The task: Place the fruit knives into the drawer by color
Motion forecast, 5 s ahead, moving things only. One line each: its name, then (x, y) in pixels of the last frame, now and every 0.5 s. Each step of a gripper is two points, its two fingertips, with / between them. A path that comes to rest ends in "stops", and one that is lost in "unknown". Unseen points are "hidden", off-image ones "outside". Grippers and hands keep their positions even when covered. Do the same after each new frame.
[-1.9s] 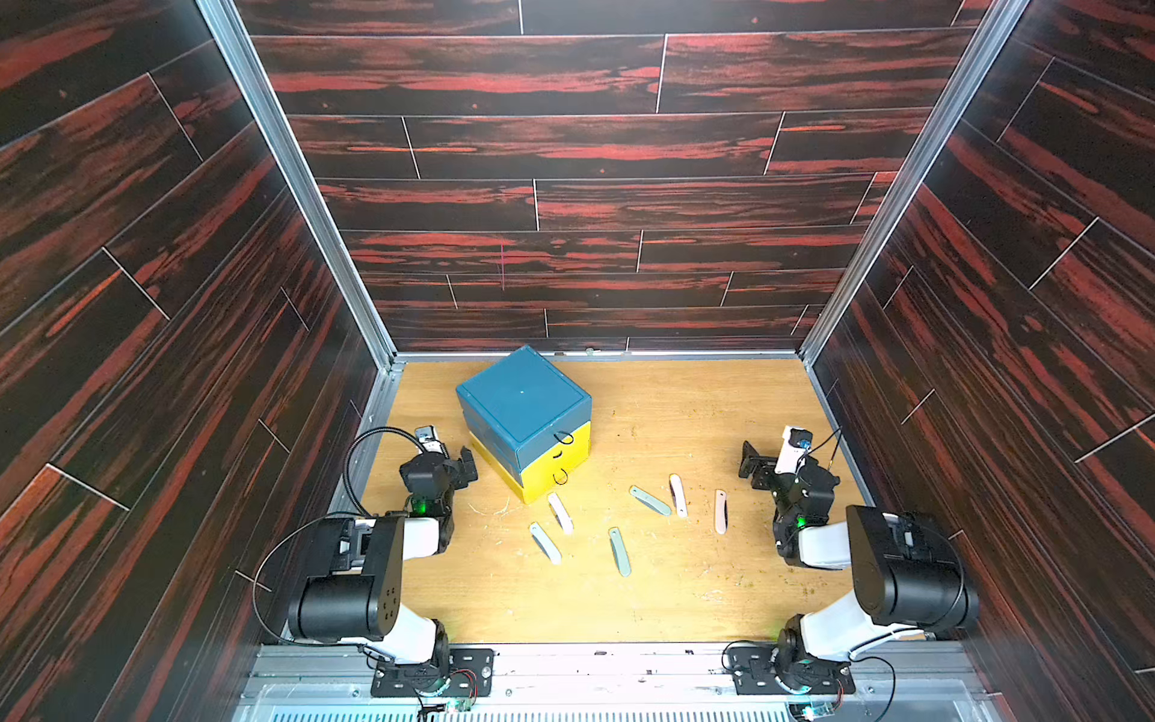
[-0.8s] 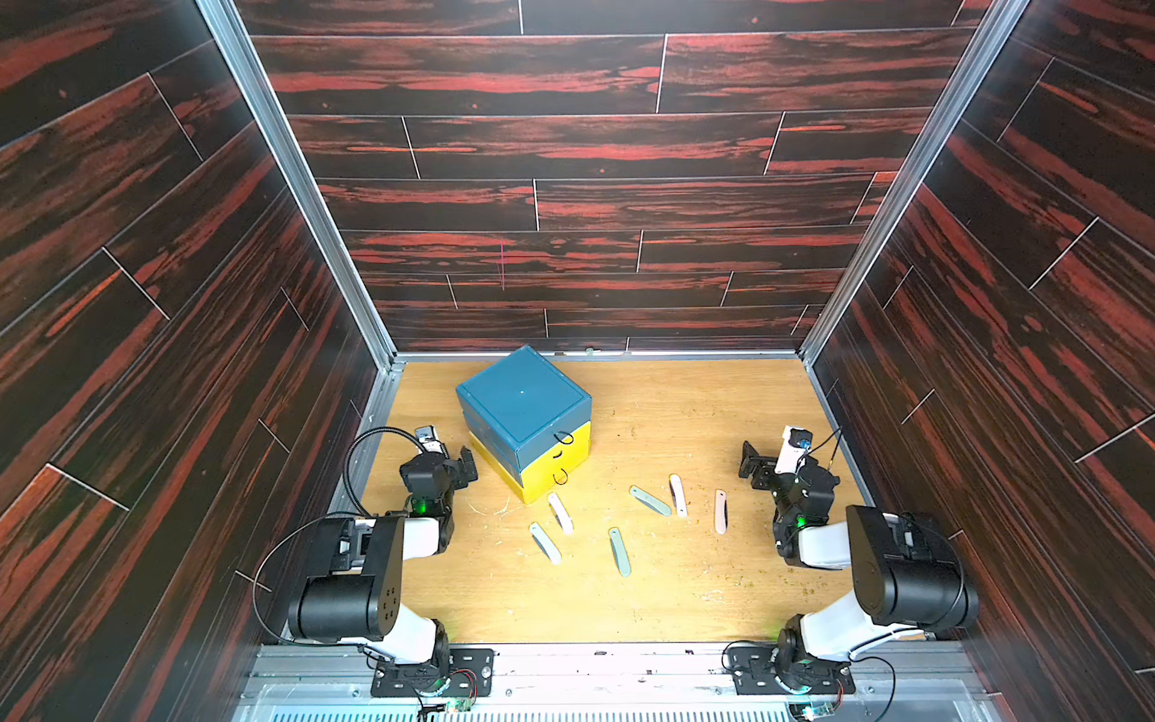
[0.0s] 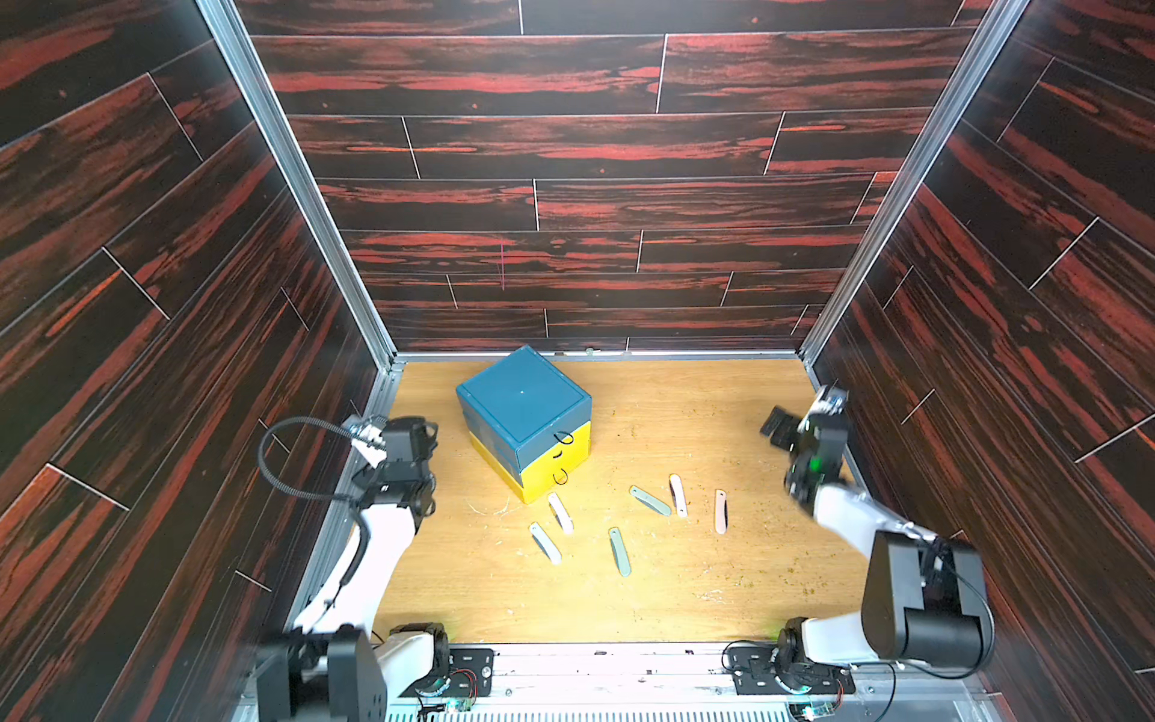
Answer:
left gripper: (431, 424)/(437, 437) (431, 421)/(441, 433) (455, 406)/(466, 418) (488, 395)/(496, 408) (508, 391)/(515, 403) (515, 390)/(522, 403) stops
right gripper: (762, 430)/(776, 408) (742, 425)/(750, 407) (693, 420)/(692, 410) (638, 429)/(636, 423) (605, 442)/(604, 437) (583, 442)/(584, 436) (569, 440)/(571, 436) (562, 440)/(563, 437) (561, 439)/(561, 437) (563, 440)/(563, 438) (573, 450)/(573, 449)

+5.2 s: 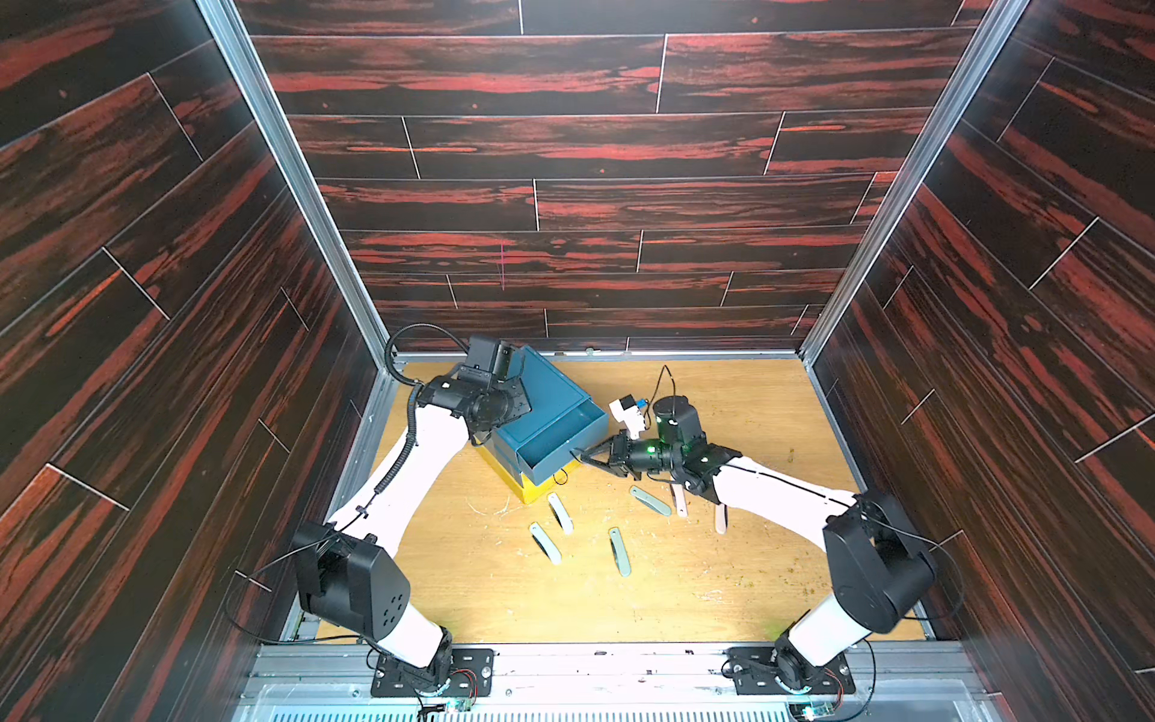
right gripper: (579, 457)/(579, 455) (587, 466)/(587, 464) (590, 469)/(590, 467) (600, 474)/(601, 468) (628, 475)/(631, 471) (672, 475)/(688, 475) (673, 491)/(691, 491) stops

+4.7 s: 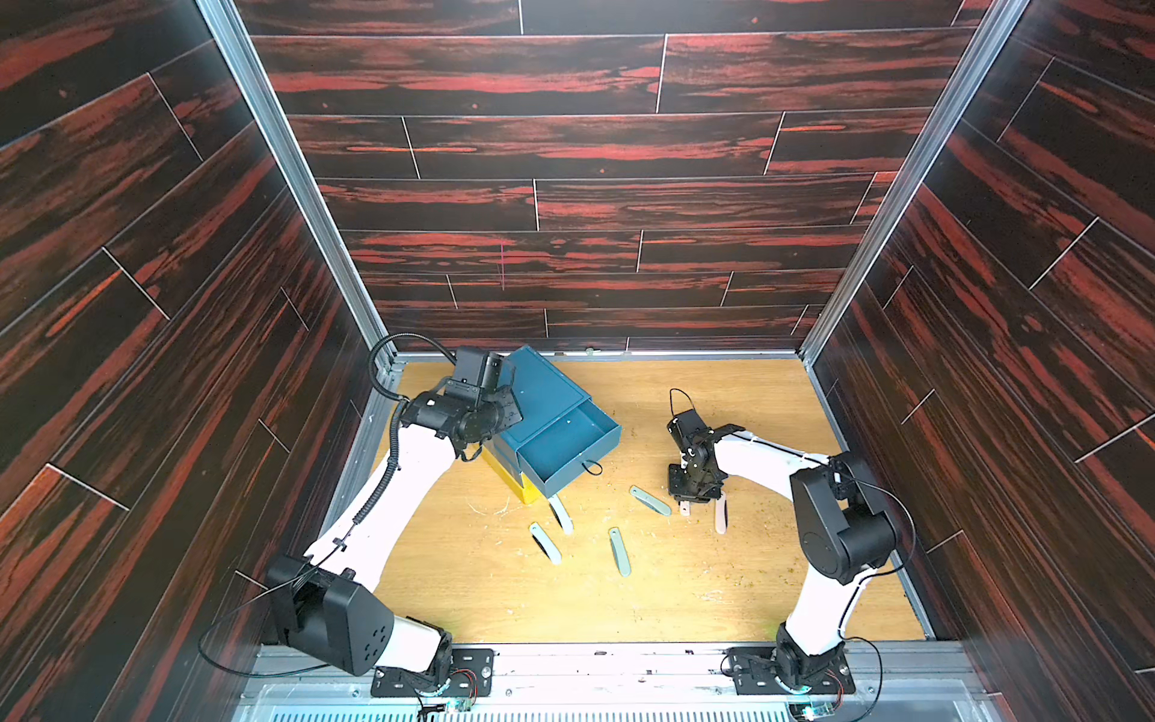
pink fruit knife: (682, 496) (682, 496) (682, 493) (686, 466) (666, 414) (617, 405) (593, 416) (570, 426) (564, 431) stops
right gripper: (677, 498)/(689, 496) (677, 498)/(689, 496) (677, 495)/(689, 493) (681, 468)/(694, 466) (661, 418)/(673, 416) (612, 410)/(625, 407) (588, 421)/(600, 418) (565, 432)/(577, 428) (558, 436)/(571, 433) stops

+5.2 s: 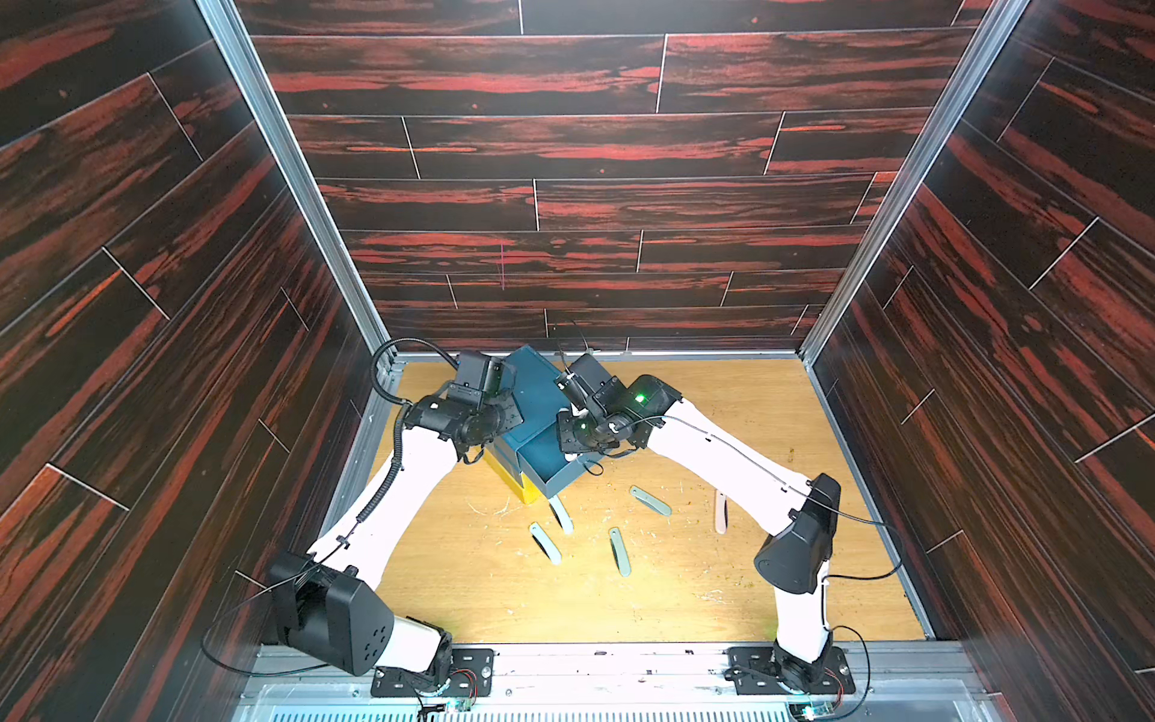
pink fruit knife: (567, 435) (565, 437) (558, 444) (557, 447) (555, 453) stops
right gripper: (561, 439)/(574, 437) (559, 440)/(572, 439) (552, 448)/(565, 446) (552, 448)/(566, 446) (550, 448)/(567, 446) (549, 448)/(568, 446) (612, 440)/(631, 439) (699, 480)/(719, 484) (709, 504)/(729, 507) stops

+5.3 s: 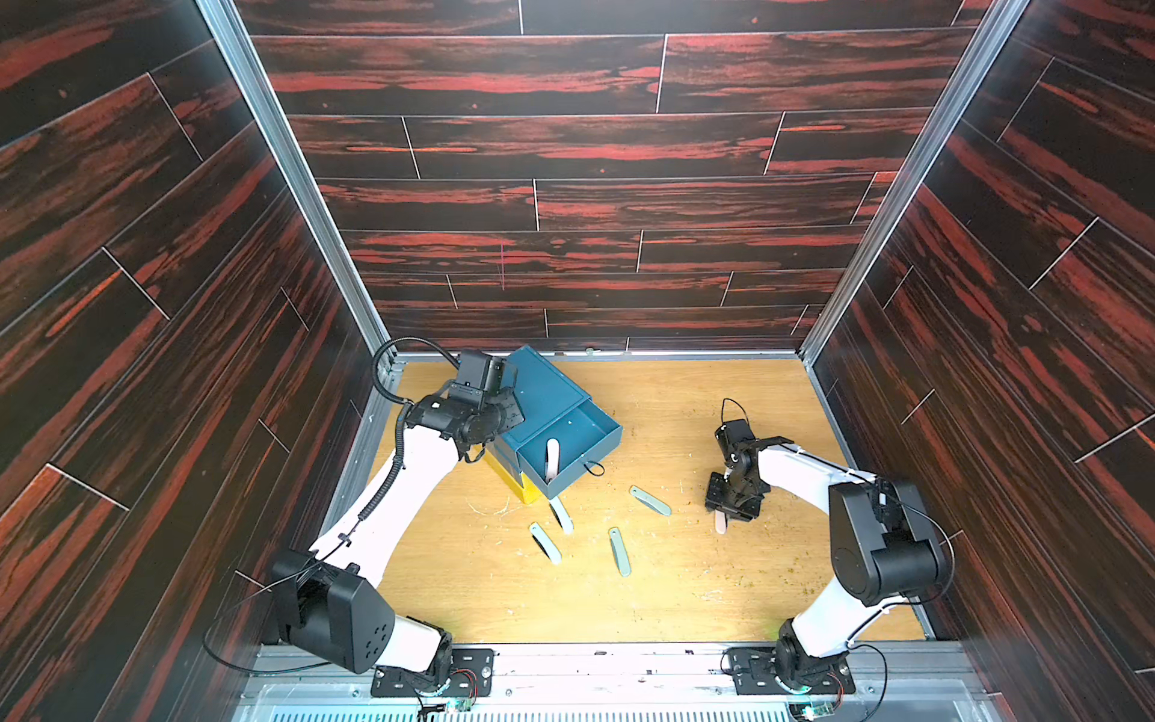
pink fruit knife: (720, 513) (721, 509) (722, 503) (715, 470) (672, 413) (617, 404) (586, 422) (575, 434) (569, 436) (565, 438) (564, 447)
right gripper: (711, 509)/(729, 511) (714, 505)/(728, 507) (714, 500)/(729, 501) (708, 466)/(722, 468) (665, 411)/(680, 414) (610, 402)/(624, 406) (579, 420)/(593, 424) (568, 432)/(583, 436) (562, 434)/(577, 438) stops

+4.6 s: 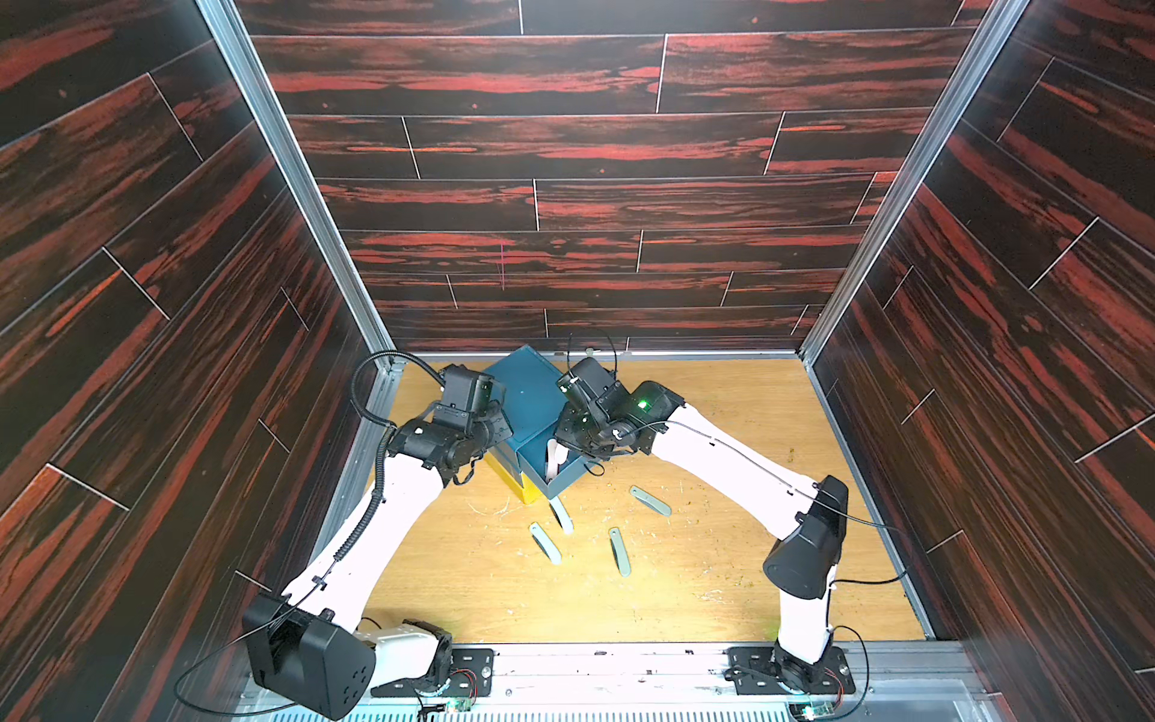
teal drawer: (556, 440) (556, 440) (556, 440) (556, 440) (555, 440) (554, 439) (549, 434) (537, 420) (529, 412) stops
pink fruit knife: (552, 460) (550, 460) (550, 460) (550, 460) (550, 460) (550, 460) (546, 455) (533, 443) hidden hidden hidden
left gripper: (503, 417)/(511, 430) (503, 417)/(511, 430) (505, 406)/(512, 419) (512, 400)/(519, 413) stops
right gripper: (558, 437)/(572, 440) (556, 437)/(576, 442) (572, 428)/(592, 433) (600, 458)/(612, 459) (613, 473)/(620, 471) (603, 465)/(608, 462) (593, 457)/(596, 454) (572, 448)/(574, 443) (559, 439)/(561, 433) (566, 436)/(568, 431) (579, 450)/(581, 446)

